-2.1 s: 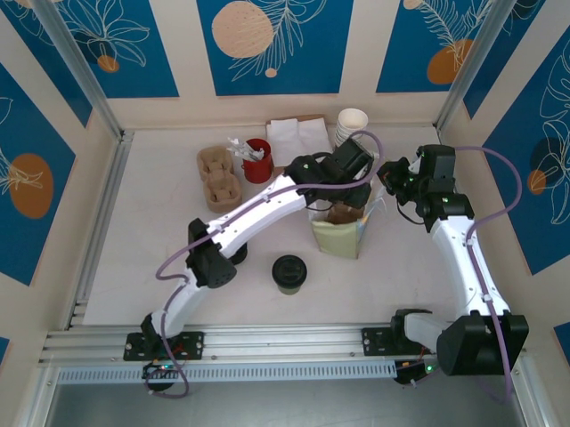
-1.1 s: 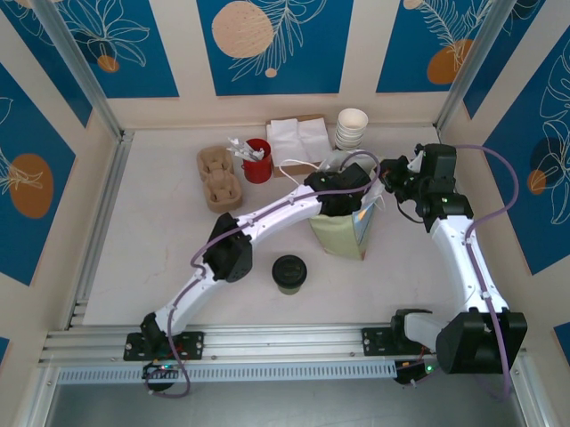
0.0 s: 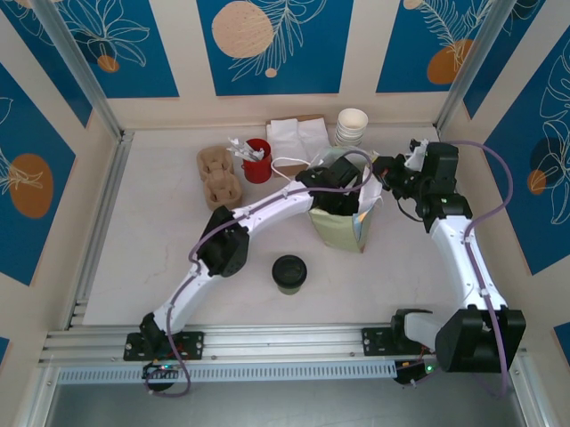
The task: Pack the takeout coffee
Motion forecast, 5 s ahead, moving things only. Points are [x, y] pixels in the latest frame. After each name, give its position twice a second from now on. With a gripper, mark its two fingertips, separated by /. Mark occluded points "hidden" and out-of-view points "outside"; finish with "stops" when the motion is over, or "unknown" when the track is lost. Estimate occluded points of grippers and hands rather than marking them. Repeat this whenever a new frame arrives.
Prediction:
brown pulp cup carrier: hidden hidden hidden hidden hidden [341, 202] [341, 204] [341, 206] [340, 209] [342, 213] [344, 215]
robot's left gripper: [341, 208]/[356, 212] [329, 195]/[344, 200] [337, 202]/[349, 207] [344, 207]/[355, 212] [343, 208]/[357, 213] [344, 183]/[360, 189] [341, 161]/[359, 166] [266, 140]/[288, 145] [254, 149]/[276, 153] [261, 168]/[283, 173] [258, 175]/[281, 181]
robot's right gripper: [369, 164]/[369, 164] [371, 162]/[372, 163] [371, 163]/[371, 164] [369, 166]/[370, 166] [372, 168]/[372, 168] [374, 171]/[374, 171] [372, 168]/[372, 168] [369, 167]/[369, 168] [367, 172]/[367, 172] [368, 165]/[369, 167] [367, 153]/[381, 163]

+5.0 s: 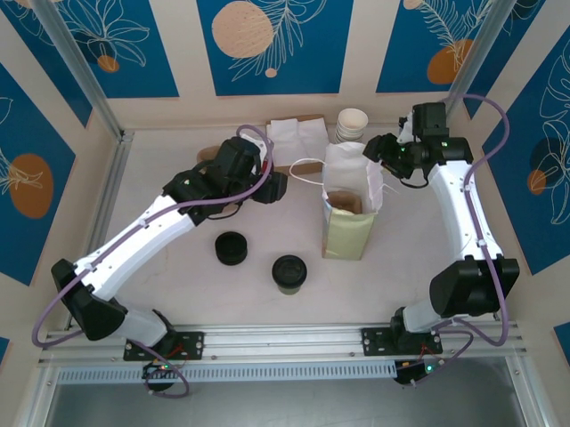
robot's left gripper: [258, 175]/[281, 181] [265, 210]/[297, 231] [274, 251]/[303, 274] [274, 257]/[304, 276] [277, 261]/[302, 276] [280, 262]/[301, 274] [279, 262]/[303, 276] [279, 264]/[303, 277] [282, 263]/[305, 276] [283, 262]/[304, 274] [278, 232]/[301, 245]
robot's right gripper: [367, 154]/[381, 163] [367, 153]/[389, 159] [369, 162]/[391, 167] [367, 164]/[388, 169] [369, 163]/[390, 169] [370, 163]/[391, 168] [372, 159]/[393, 165] [371, 159]/[392, 165] [370, 160]/[391, 165] [371, 159]/[391, 165] [368, 144]/[388, 145]

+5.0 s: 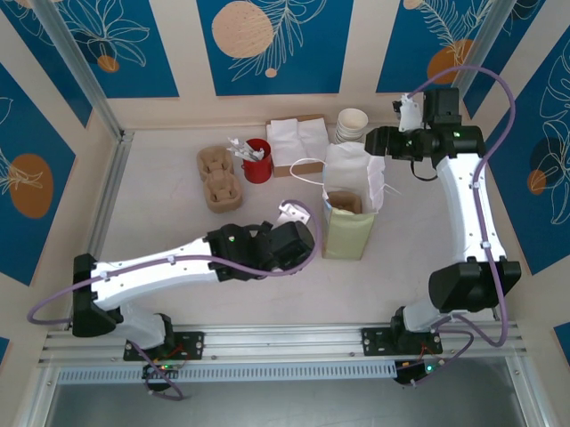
green paper bag: [351, 201] [351, 201] [351, 201] [335, 196] [320, 197] [310, 215] [306, 223] [304, 220] [298, 221] [291, 212] [291, 209]
brown pulp cup carrier: [344, 215] [344, 215] [344, 215] [335, 208] [322, 208] [311, 222] [305, 231] [302, 232] [296, 233] [291, 224] [291, 222]
green coffee cup with black lid: hidden [284, 208] [286, 191] [285, 182] [285, 175] [292, 175] [301, 184] [306, 195] [302, 199] [298, 198] [297, 197]
robot's left gripper: [278, 233]/[301, 245] [265, 196]/[290, 209] [266, 178]/[292, 191] [266, 170]/[291, 183] [264, 163]/[289, 176] [269, 160]/[295, 172] [284, 172]/[308, 185] [294, 183]/[315, 196] [289, 188]/[310, 201] [284, 185]/[306, 199] [283, 181]/[304, 196]
robot's right gripper: [368, 144]/[388, 146] [356, 141]/[373, 135] [349, 155]/[357, 149] [333, 146]/[334, 146] [328, 142]/[329, 142] [321, 159]/[321, 159] [322, 169]/[322, 169] [318, 169]/[318, 169] [314, 169]/[315, 169] [306, 164]/[306, 164] [302, 164]/[302, 164]

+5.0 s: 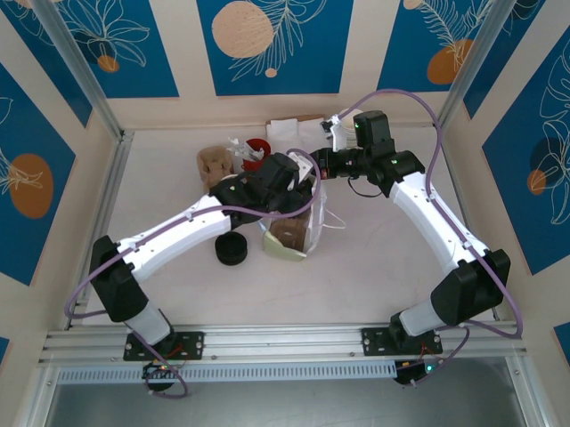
robot's left gripper: [283, 181]/[304, 196] [281, 179]/[303, 194] [278, 185]/[300, 198] [281, 184]/[303, 196] [285, 183]/[308, 195] [285, 182]/[308, 194] [282, 187]/[304, 199] [286, 190]/[307, 202] [288, 191]/[309, 203] stops
robot's right gripper: [302, 164]/[302, 164] [301, 163]/[301, 163] [307, 164]/[307, 164] [312, 162]/[312, 162] [313, 162]/[313, 162] [313, 162]/[313, 162] [311, 163]/[311, 163] [310, 164]/[311, 164] [312, 165]/[312, 165] [321, 150]/[332, 153] [329, 160]/[341, 164]

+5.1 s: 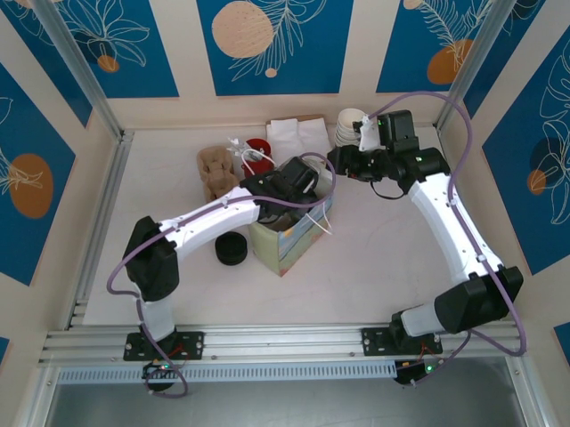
robot's left gripper: [289, 193]/[310, 205] [284, 186]/[307, 198] [278, 182]/[302, 194] [283, 194]/[306, 207] [282, 192]/[305, 206] [280, 190]/[303, 204] [280, 189]/[302, 202] [280, 190]/[302, 203] [278, 192]/[300, 204] stops
robot's right gripper: [327, 163]/[339, 166] [318, 169]/[329, 169] [313, 171]/[315, 170] [309, 168]/[309, 168] [309, 168]/[310, 168] [309, 169]/[310, 169] [310, 170]/[310, 170] [310, 172]/[310, 172] stops

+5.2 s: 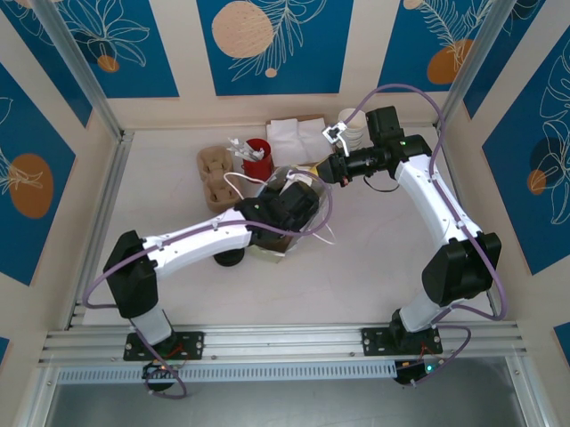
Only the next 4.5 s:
robot's left gripper: [276, 197]/[299, 207] [278, 200]/[300, 210] [277, 200]/[300, 208] [283, 197]/[304, 202] [284, 196]/[305, 200] [284, 196]/[305, 200] [281, 195]/[309, 201] [279, 195]/[310, 202] [279, 194]/[310, 200] [277, 186]/[310, 190]
robot's right gripper: [308, 175]/[308, 175] [307, 180]/[309, 176] [324, 161]/[330, 156] [330, 166]/[337, 160] [331, 174]/[338, 169] [335, 176]/[343, 171] [329, 174]/[340, 172] [325, 174]/[339, 179] [321, 181]/[333, 184] [326, 182]/[333, 182]

